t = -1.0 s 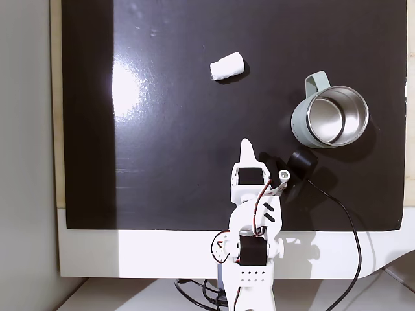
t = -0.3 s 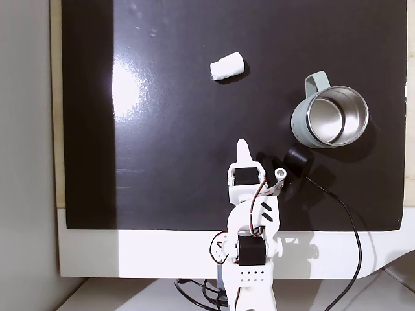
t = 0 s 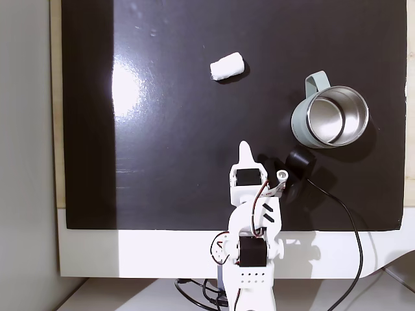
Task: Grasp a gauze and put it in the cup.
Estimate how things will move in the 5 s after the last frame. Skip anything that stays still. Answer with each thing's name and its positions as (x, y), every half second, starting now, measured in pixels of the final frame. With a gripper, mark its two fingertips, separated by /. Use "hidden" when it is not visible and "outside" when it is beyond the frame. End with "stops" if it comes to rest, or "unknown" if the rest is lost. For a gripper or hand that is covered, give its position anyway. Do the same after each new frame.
white gauze roll: (227, 67) (227, 67) (227, 67) hidden hidden hidden hidden hidden hidden (367, 102) hidden
gripper: (246, 142)/(246, 142) (240, 123)/(240, 123) (238, 89)/(238, 89) (236, 76)/(237, 59) (228, 76)/(226, 56) (225, 85)/(223, 68) (225, 81)/(225, 77) (225, 63)/(224, 57) (317, 68)/(319, 62) (365, 99)/(367, 93) (341, 120)/(342, 115)

